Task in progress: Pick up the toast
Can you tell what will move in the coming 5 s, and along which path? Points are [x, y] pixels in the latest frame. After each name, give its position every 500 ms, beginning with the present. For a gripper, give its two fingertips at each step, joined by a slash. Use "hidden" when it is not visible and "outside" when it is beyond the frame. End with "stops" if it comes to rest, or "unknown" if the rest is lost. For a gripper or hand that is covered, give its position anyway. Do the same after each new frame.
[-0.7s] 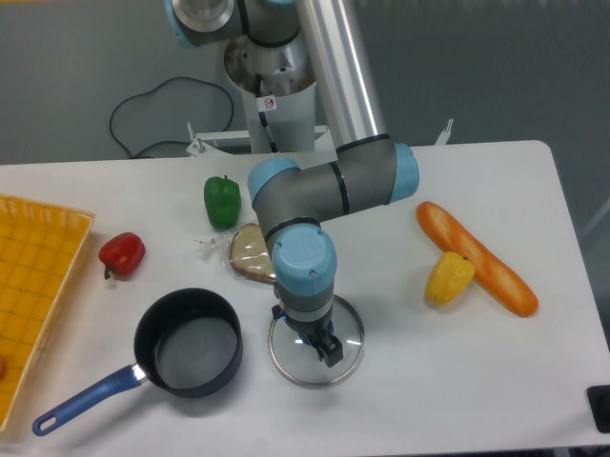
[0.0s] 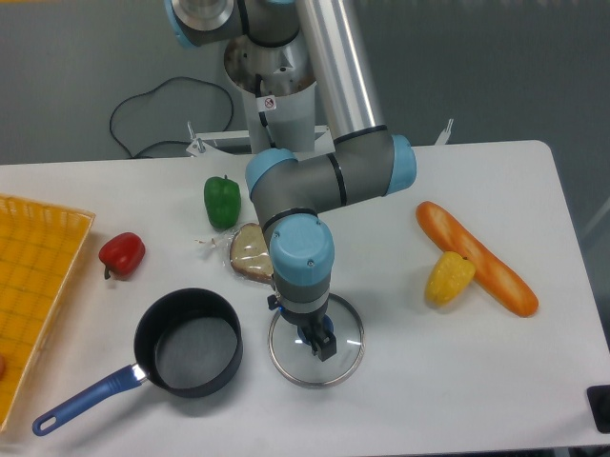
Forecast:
black saucepan with blue handle: [175, 350] [175, 350] [170, 350] [160, 350] stops
gripper: [334, 350]/[304, 309] [307, 343]/[279, 302] [253, 315]/[230, 273] [229, 299]/[210, 257] [246, 281]/[227, 239] [243, 263]/[220, 225] [237, 265]/[214, 227] [228, 271]/[206, 233] [222, 272]/[202, 234] [224, 267]/[204, 229] [216, 266]/[198, 227]

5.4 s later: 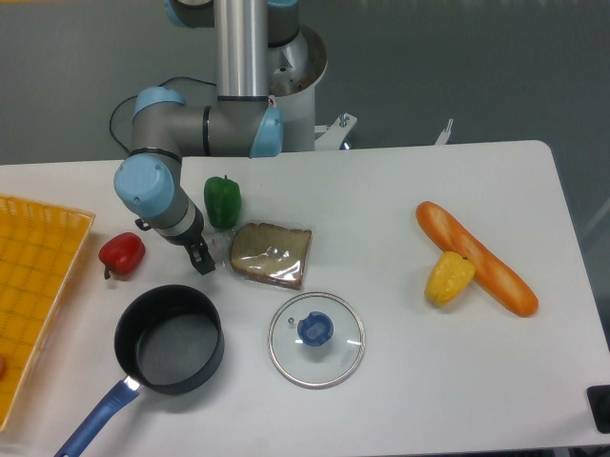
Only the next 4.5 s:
toast slice in clear wrap: [271, 254] [272, 254] [273, 254] [277, 254] [286, 254] [292, 253] [286, 261] [282, 272] [304, 234] [300, 236]
gripper: [220, 264]/[202, 226] [218, 261]/[206, 235] [215, 259]/[209, 247] [216, 251]/[216, 251] [224, 256]/[224, 256] [232, 258]/[232, 258] [236, 250]/[236, 250] [242, 236]/[242, 236] [259, 213]/[259, 213] [256, 214]/[256, 214]

